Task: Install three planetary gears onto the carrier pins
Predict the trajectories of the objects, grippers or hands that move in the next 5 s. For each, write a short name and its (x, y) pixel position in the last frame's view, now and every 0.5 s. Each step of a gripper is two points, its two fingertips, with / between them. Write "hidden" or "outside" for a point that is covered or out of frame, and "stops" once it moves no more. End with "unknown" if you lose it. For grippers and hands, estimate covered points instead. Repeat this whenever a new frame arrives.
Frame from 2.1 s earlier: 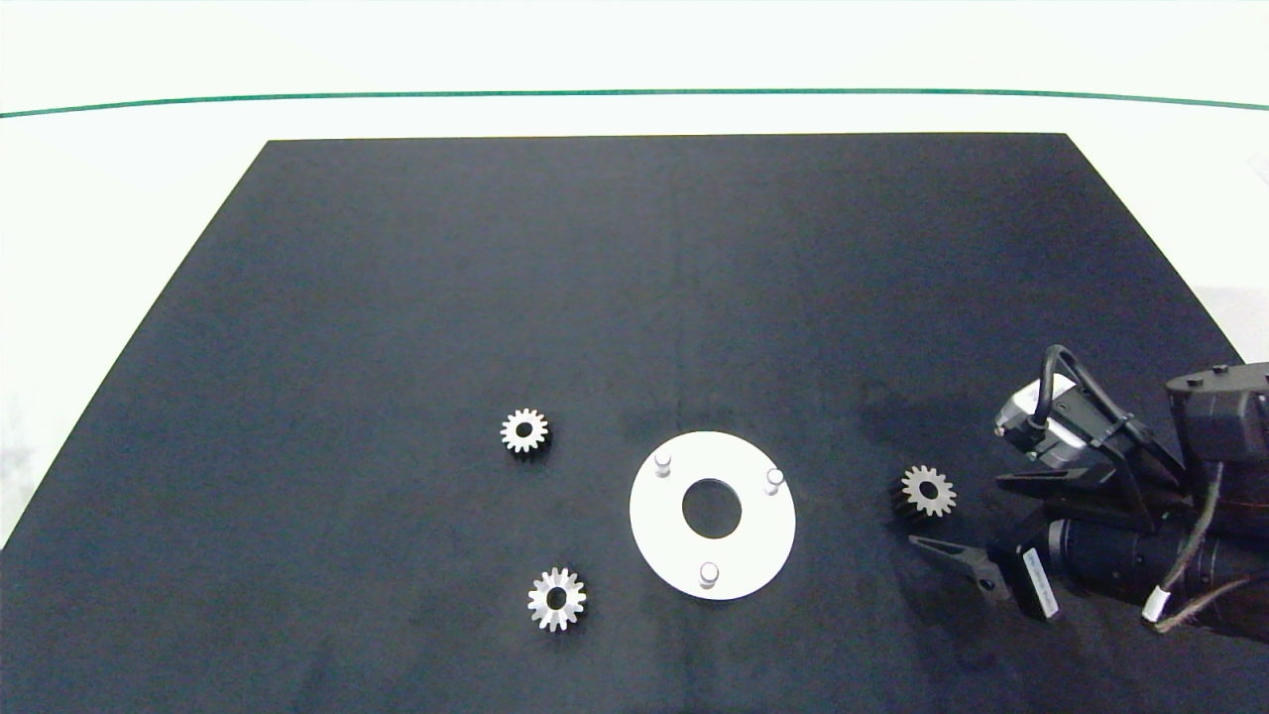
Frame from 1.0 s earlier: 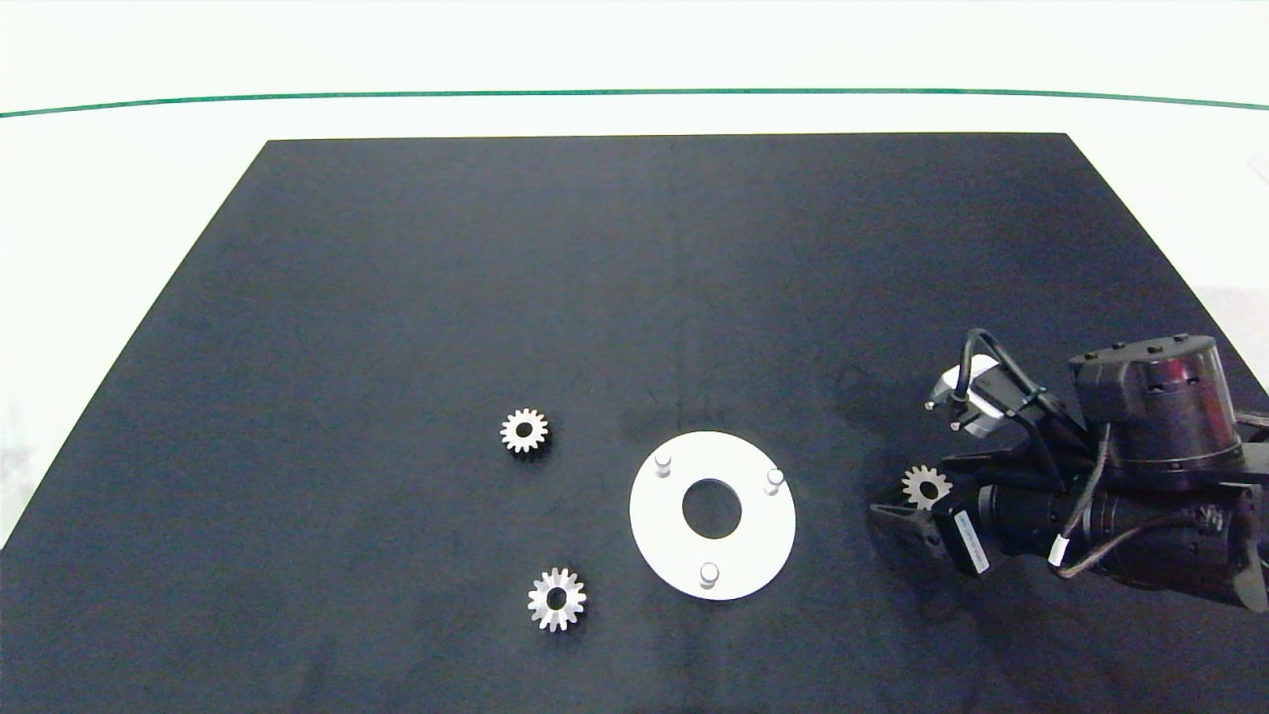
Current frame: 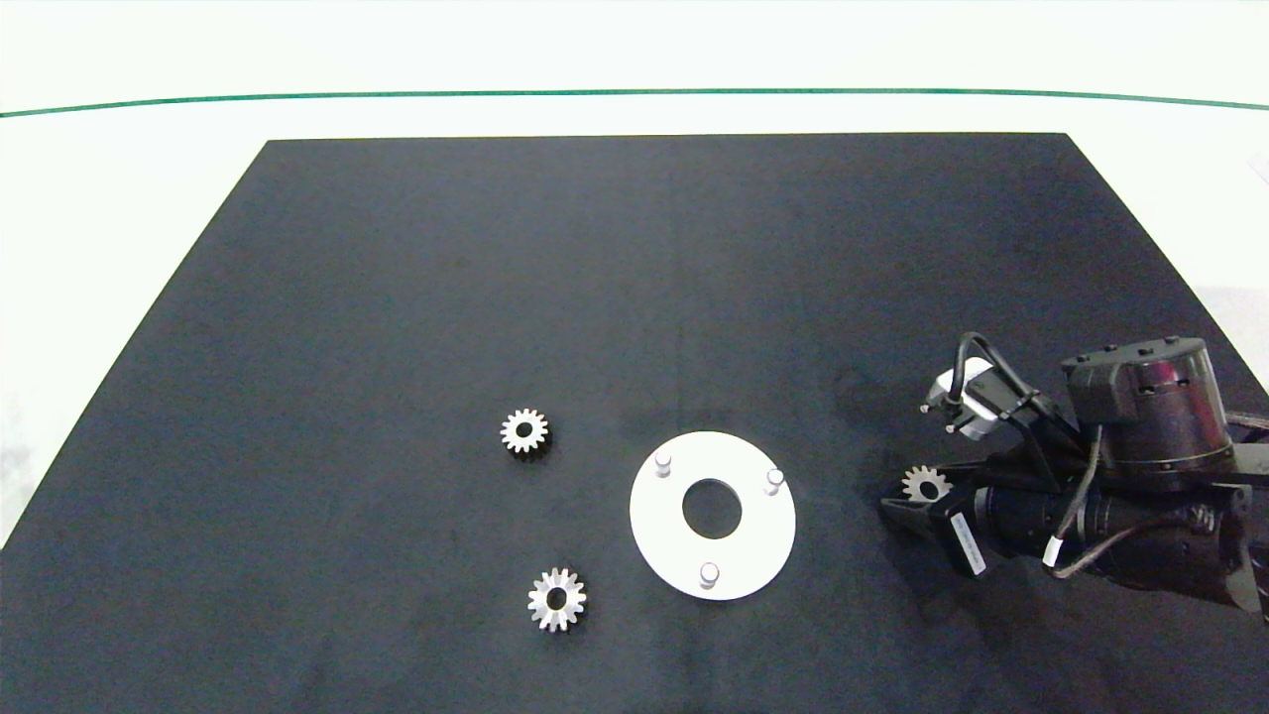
small silver gear: (922, 490) (922, 490) (922, 490) (919, 475) (906, 460) (835, 461) (802, 473) (793, 469) (787, 469) stops
robot's right gripper: (891, 496)/(930, 469) (898, 492)/(925, 474) (905, 490)/(920, 480) (915, 481)/(924, 475) (880, 446)/(890, 437) (816, 463)/(825, 453) (788, 475)/(797, 466) (779, 467)/(788, 458) (772, 468)/(781, 459) (768, 466)/(777, 458) (728, 502)/(806, 429)

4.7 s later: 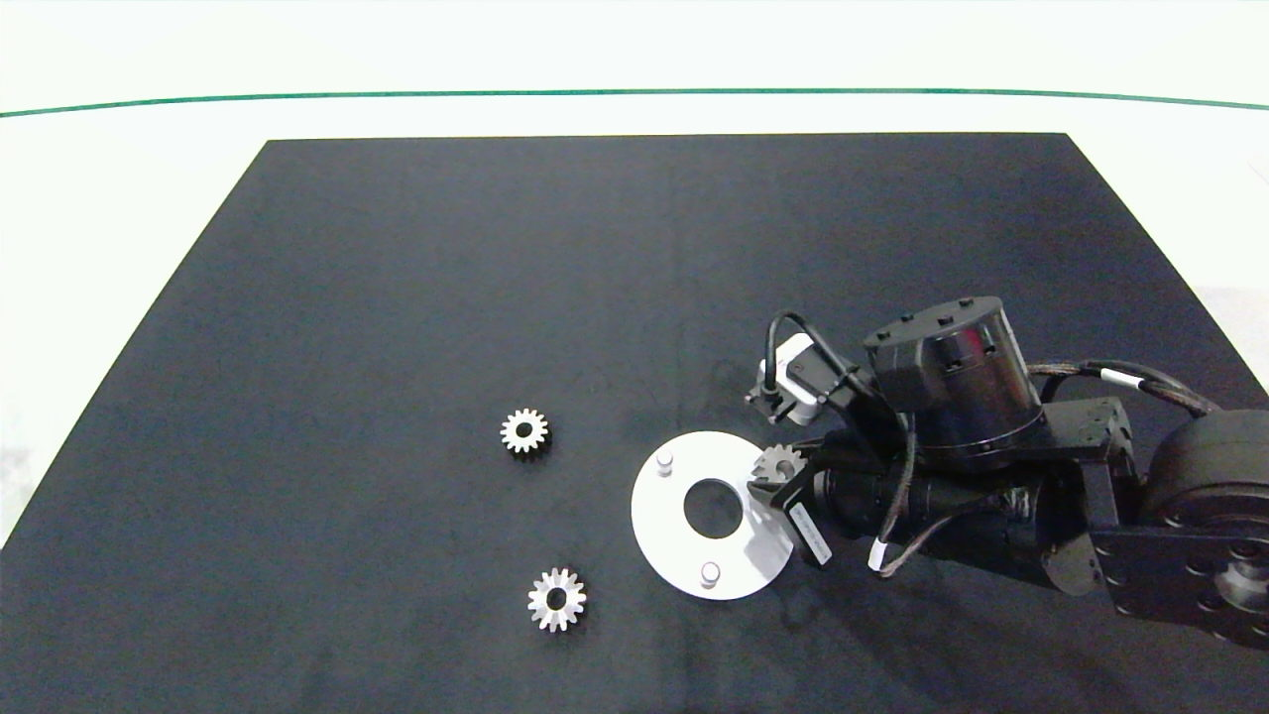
robot's left gripper: outside outside outside outside (50, 679)/outside (326, 546)/(413, 672) (434, 586)/outside (500, 550)/(572, 669) (516, 547)/(585, 657) (527, 548)/(585, 641) (531, 559)/(578, 633)
robot's right gripper: (767, 467)/(776, 459) (728, 502)/(807, 430) (741, 498)/(822, 426) (980, 516)/(1097, 435) (1249, 614)/outside outside outside stops

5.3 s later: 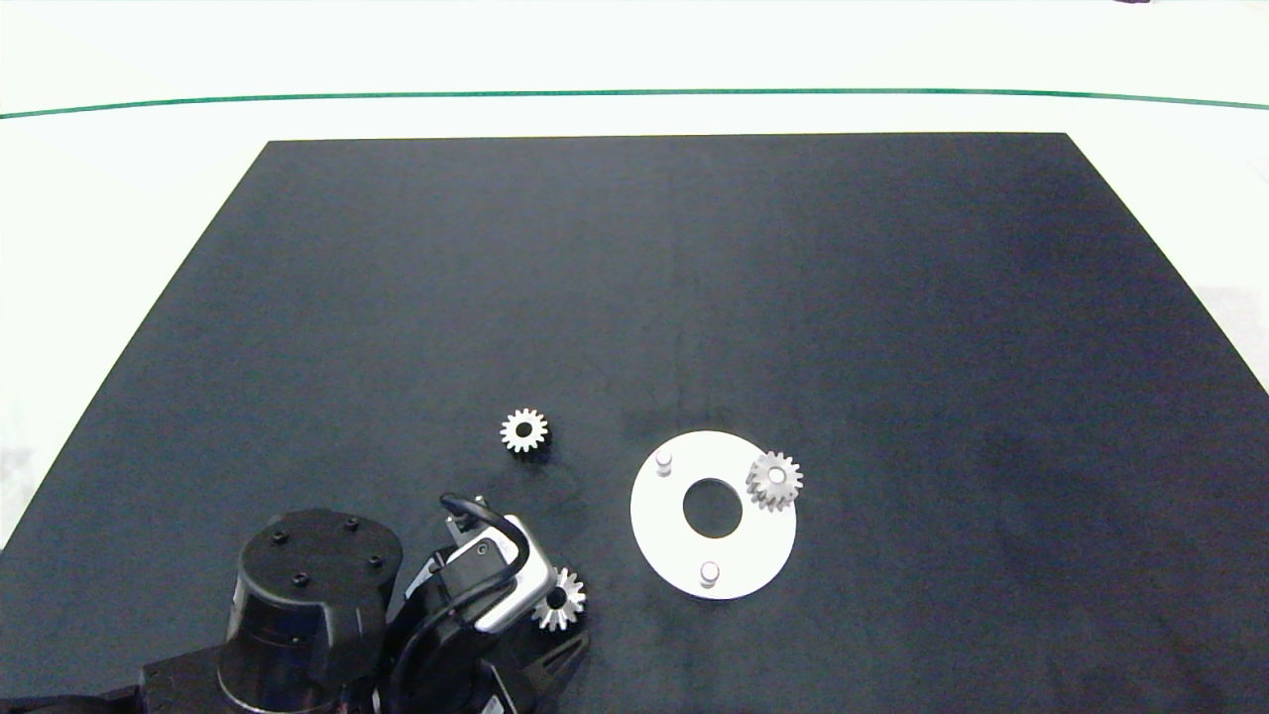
robot's left gripper: (535, 567)/(574, 629) (547, 573)/(576, 619) (553, 587)/(570, 615) (557, 596)/(565, 609) (561, 585)/(565, 592) (584, 566)/(589, 574) (638, 579)/(644, 587) (687, 593)/(692, 602) (712, 576)/(717, 584) (720, 556)/(726, 564) (715, 562)/(719, 570)

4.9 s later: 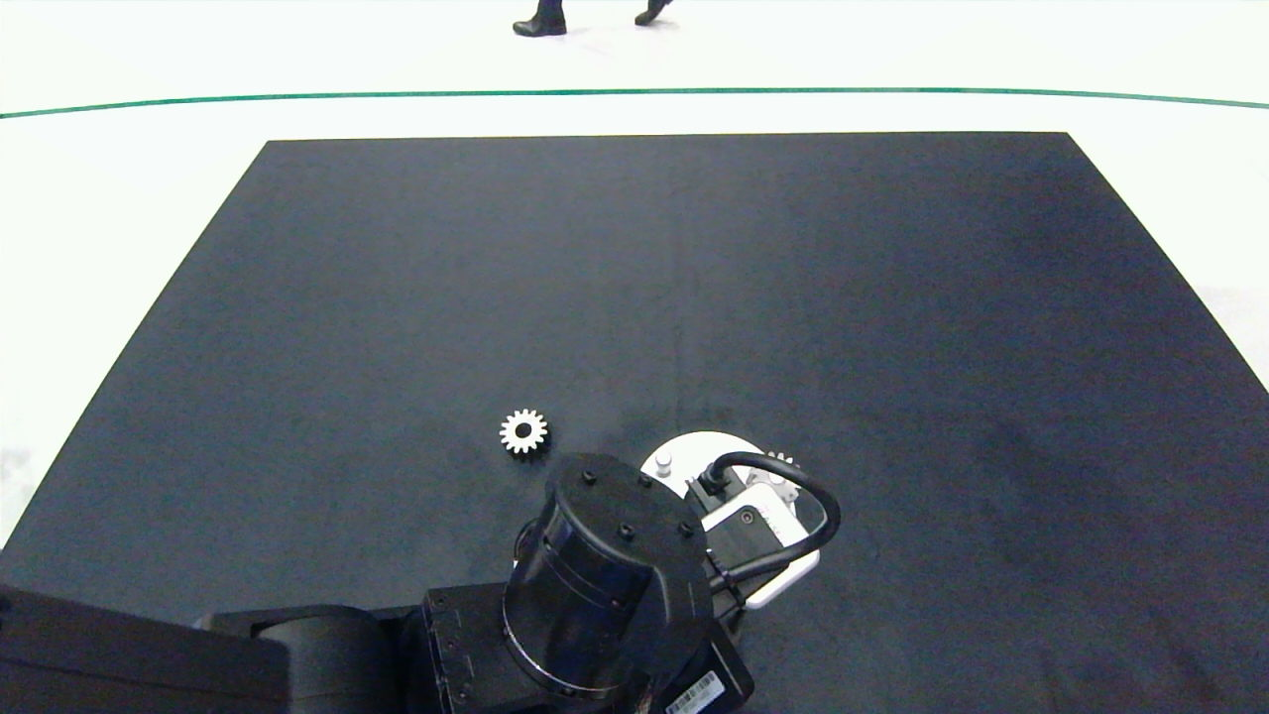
robot's left gripper: (716, 561)/(721, 569) (704, 561)/(708, 568) (704, 559)/(708, 567) (705, 562)/(710, 569) (708, 562)/(713, 569) (708, 564)/(713, 571) (677, 514)/(754, 633) (671, 514)/(748, 635) (505, 403)/(590, 498) (458, 349)/(549, 428) (495, 374)/(578, 448)

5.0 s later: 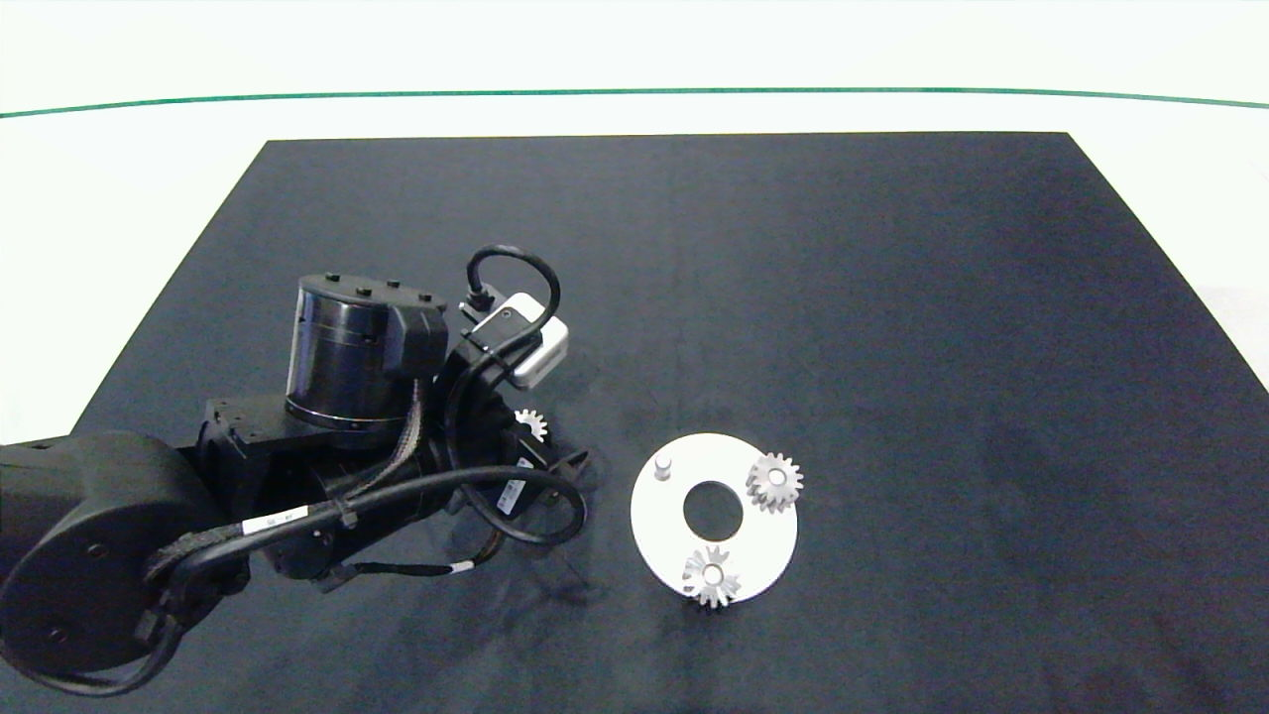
small silver gear: (525, 432) (525, 432) (525, 432) (525, 432) (528, 435) (532, 438) (535, 442) (537, 444) (538, 445) (544, 447) (570, 450)
robot's left gripper: (495, 374)/(578, 448) (507, 391)/(584, 464) (499, 393)/(573, 464) (496, 402)/(569, 473) (505, 414)/(565, 473) (514, 417)/(563, 465) (521, 425)/(558, 462) (527, 429)/(552, 454) (533, 435)/(548, 450) (539, 443)/(543, 448) (561, 440)/(561, 440)

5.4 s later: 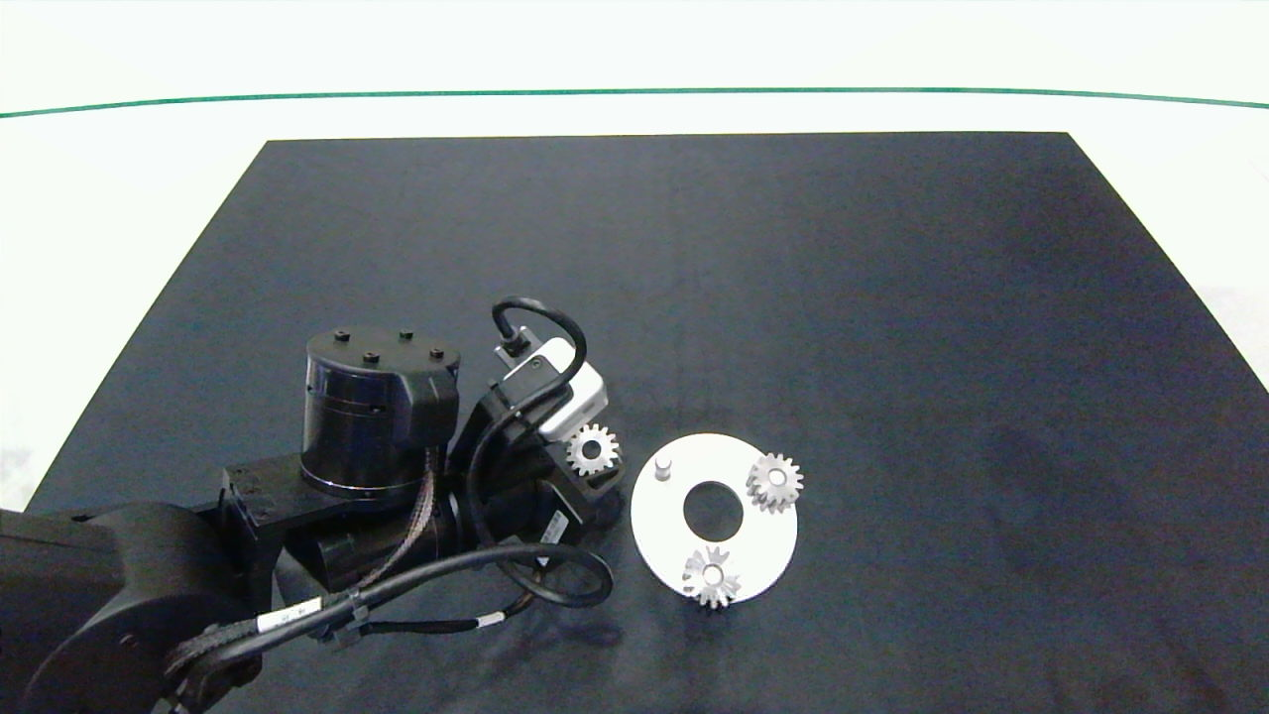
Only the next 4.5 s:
small silver gear: (591, 452) (654, 472) (678, 472) (676, 466) (670, 464) stops
robot's left gripper: (593, 448)/(593, 448) (654, 462)/(654, 462) (681, 462)/(681, 462) (685, 465)/(685, 465) (666, 447)/(666, 447) stops

